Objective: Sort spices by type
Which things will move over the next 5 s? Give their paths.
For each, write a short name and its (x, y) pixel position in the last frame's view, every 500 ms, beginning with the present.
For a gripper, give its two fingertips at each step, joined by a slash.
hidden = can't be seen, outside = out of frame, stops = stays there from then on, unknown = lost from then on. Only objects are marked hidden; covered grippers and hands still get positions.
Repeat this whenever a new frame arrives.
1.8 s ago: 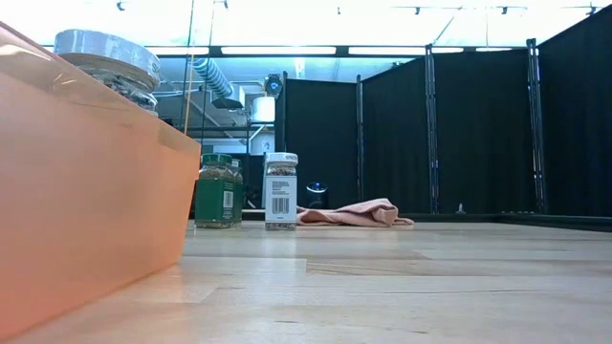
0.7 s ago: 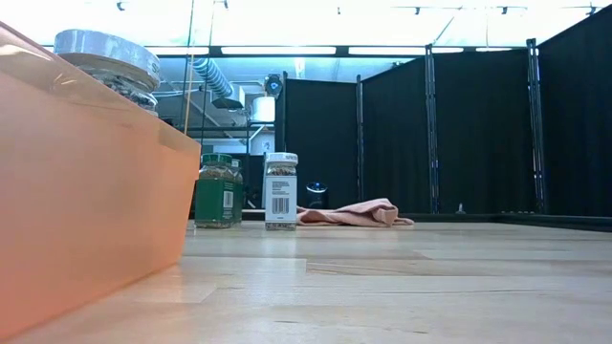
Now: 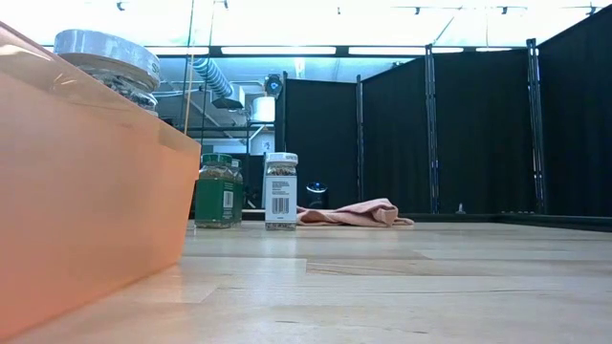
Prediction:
robot's left gripper: outside outside outside outside outside outside (162, 27)/(168, 16) (211, 58)/(229, 52) (216, 121)/(239, 114) (212, 153)/(237, 147) (210, 158)/(236, 153)
robot's right gripper: outside outside outside outside outside outside/(372, 3) (367, 40)/(378, 49) (375, 51)/(383, 57) (388, 64)/(396, 68) stops

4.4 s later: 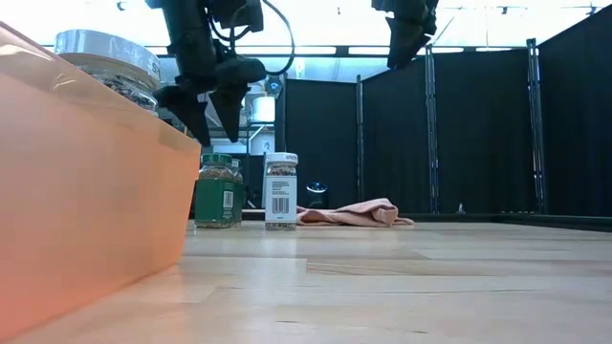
green-lidded spice jar: (214, 191) (216, 191) (217, 191) (224, 191) (231, 182) (238, 144) (282, 83) (318, 27) (330, 7) (338, 0) (342, 0)
white-labeled spice jar: (281, 191) (281, 191) (281, 191) (281, 191) (281, 191) (281, 191) (290, 191) (295, 191) stops
robot's left gripper: (211, 149)/(237, 144) (210, 158)/(236, 153) (210, 172)/(236, 170) (217, 173)/(236, 171) (226, 163)/(245, 158) (234, 124)/(251, 117) (277, 59)/(293, 43) (306, 14)/outside outside outside outside
robot's right gripper: (389, 69)/(399, 72) (389, 69)/(399, 72) (382, 66)/(393, 71) (381, 65)/(392, 70) (382, 66)/(391, 70) (388, 67)/(394, 70) (427, 20)/(422, 36) outside outside outside outside

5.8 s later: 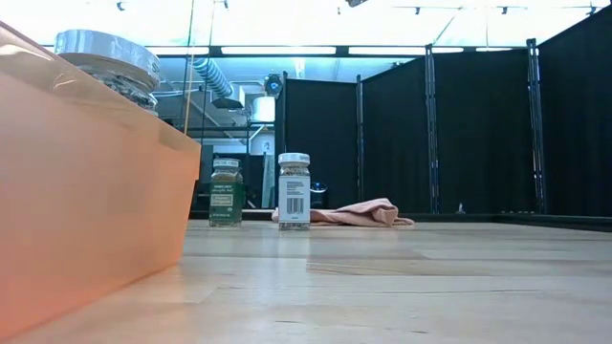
green-lidded spice jar: (344, 0) hidden hidden hidden hidden hidden hidden hidden hidden (403, 0) (424, 15)
robot's left gripper: outside outside outside outside outside outside outside outside outside (360, 11)/outside (443, 54)/(461, 38)

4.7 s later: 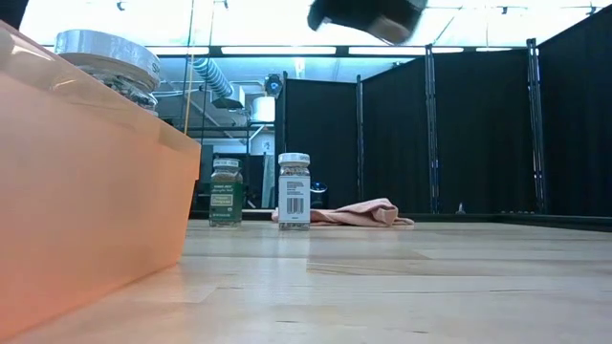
green-lidded spice jar: (403, 0) (438, 25) (448, 38) (445, 40) (445, 40) (444, 41) (444, 47) (450, 42) (476, 19) (531, 0) hidden
robot's left gripper: (401, 34)/(417, 20) (444, 55)/(461, 39) (439, 74)/(456, 55) (439, 74)/(456, 55) (437, 72)/(455, 57) (436, 72)/(454, 58) (435, 76)/(452, 63) (432, 83)/(453, 67) (411, 115)/(431, 103) stops
robot's right gripper: outside outside outside (461, 14)/(439, 37) (447, 9)/(426, 37) (444, 14)/(425, 39) (442, 29)/(429, 45) (444, 28)/(431, 45) (459, 19)/(447, 36) outside outside

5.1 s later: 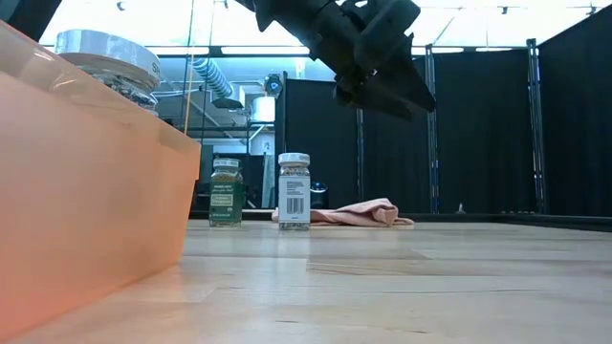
robot's left gripper: (411, 115)/(431, 103) (414, 112)/(436, 98) (416, 109)/(438, 95) (415, 110)/(438, 96) (415, 109)/(437, 96) (416, 105)/(439, 92) stops

